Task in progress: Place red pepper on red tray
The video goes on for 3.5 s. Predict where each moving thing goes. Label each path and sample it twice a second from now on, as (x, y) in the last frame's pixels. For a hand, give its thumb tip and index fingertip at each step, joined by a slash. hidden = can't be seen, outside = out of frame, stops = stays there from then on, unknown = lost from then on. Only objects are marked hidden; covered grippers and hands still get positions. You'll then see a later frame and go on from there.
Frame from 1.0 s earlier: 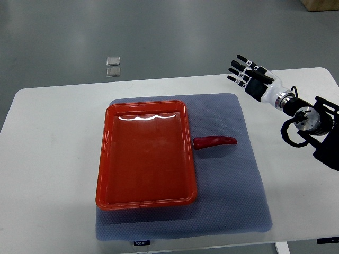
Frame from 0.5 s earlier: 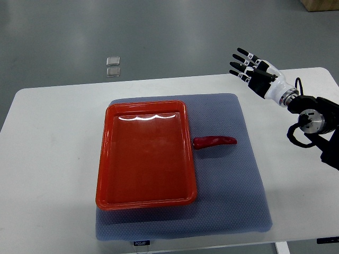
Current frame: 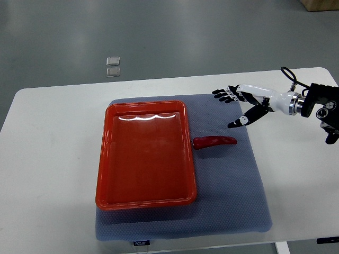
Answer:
red pepper: (214, 141) (214, 141) (214, 142) (213, 138) (196, 126) (152, 146) (152, 150) (153, 155)
white and black robot hand: (228, 126)/(214, 96) (225, 138)/(209, 113) (222, 147)/(205, 129) (218, 142)/(206, 132) (201, 129)/(188, 121) (161, 141)/(148, 134) (176, 114)/(167, 94) (190, 87)/(186, 56)

